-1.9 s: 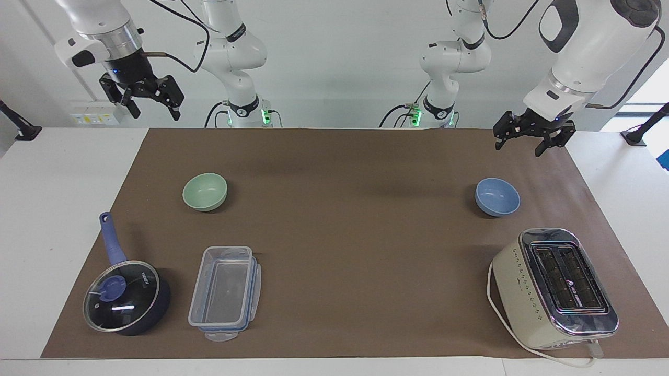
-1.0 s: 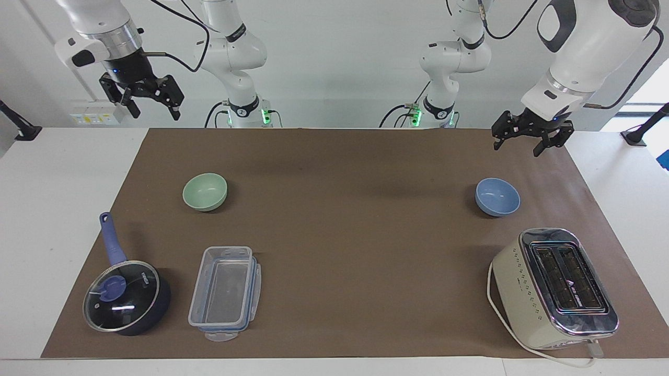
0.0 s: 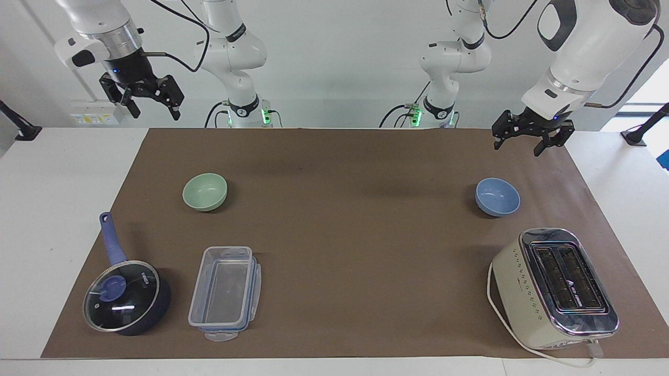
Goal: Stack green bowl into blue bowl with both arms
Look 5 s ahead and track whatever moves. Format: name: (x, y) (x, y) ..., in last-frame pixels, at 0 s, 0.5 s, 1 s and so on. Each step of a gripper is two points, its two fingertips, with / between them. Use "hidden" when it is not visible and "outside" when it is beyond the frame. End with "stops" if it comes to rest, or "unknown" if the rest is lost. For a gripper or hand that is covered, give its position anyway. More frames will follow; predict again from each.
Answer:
robot's left gripper: (499, 147)/(536, 153) (501, 145)/(538, 151) (501, 145)/(538, 151) (504, 146)/(541, 151) (517, 154)/(553, 161) (518, 167)/(551, 173) (515, 176)/(545, 181) (521, 188)/(548, 192) (511, 197)/(536, 200) (508, 202)/(521, 204) (517, 204)/(519, 204)

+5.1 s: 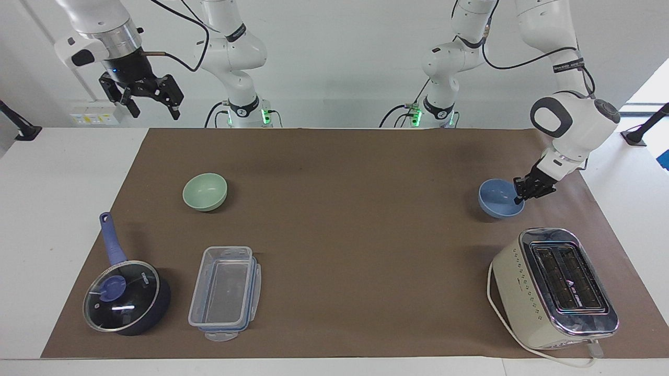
blue bowl: (502, 198) (477, 187) (418, 189) (358, 187) stops
robot's left gripper: (518, 203)/(519, 203) (495, 194)/(496, 194) (438, 194)/(439, 195) (373, 193)/(374, 193) (372, 194)/(374, 195) (365, 191)/(385, 193) (401, 184)/(430, 188) (462, 158)/(496, 164) (506, 147)/(543, 151) (506, 148)/(542, 153) (501, 141)/(537, 147)
robot's right gripper: (138, 115)/(176, 117) (138, 115)/(176, 117) (138, 115)/(176, 117) (138, 115)/(176, 117) (138, 115)/(176, 117) (138, 115)/(176, 117) (138, 115)/(176, 117) (138, 115)/(176, 117) (142, 114)/(179, 116) (152, 147)/(187, 145) (160, 184)/(191, 180)

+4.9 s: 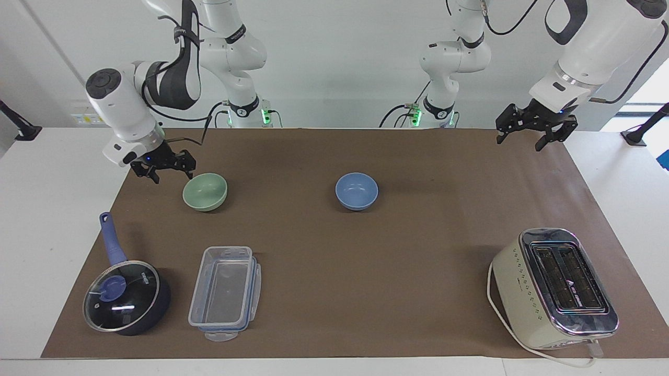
green bowl: (205, 192) (205, 192) (204, 191) (201, 184) (214, 174) (262, 169) (320, 170) (355, 177) (361, 183) (357, 186) (356, 186)
robot's right gripper: (159, 182)/(190, 178) (169, 191)/(197, 187) (180, 193)/(192, 191) (181, 192)/(183, 191) (184, 176)/(186, 176) (242, 172)/(243, 171) (304, 169)/(305, 169) (337, 177)/(339, 177) (341, 181)/(342, 181) (333, 186)/(335, 186) (334, 185)/(336, 185)

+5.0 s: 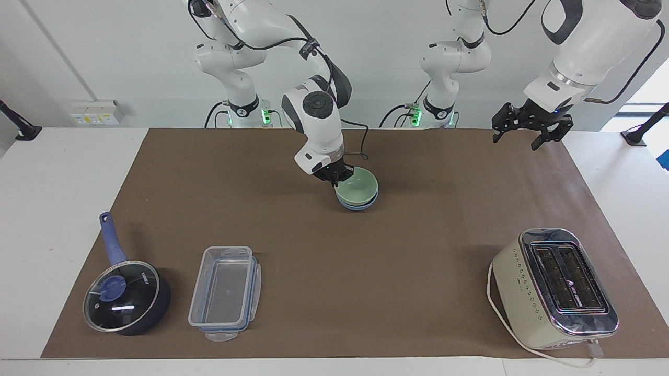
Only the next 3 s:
robot's right gripper: (334, 185)/(336, 185) (331, 186)/(339, 186) (309, 190)/(338, 191) (280, 179)/(312, 181) (252, 141)/(287, 145) (208, 118)/(243, 125) (145, 104)/(179, 109)

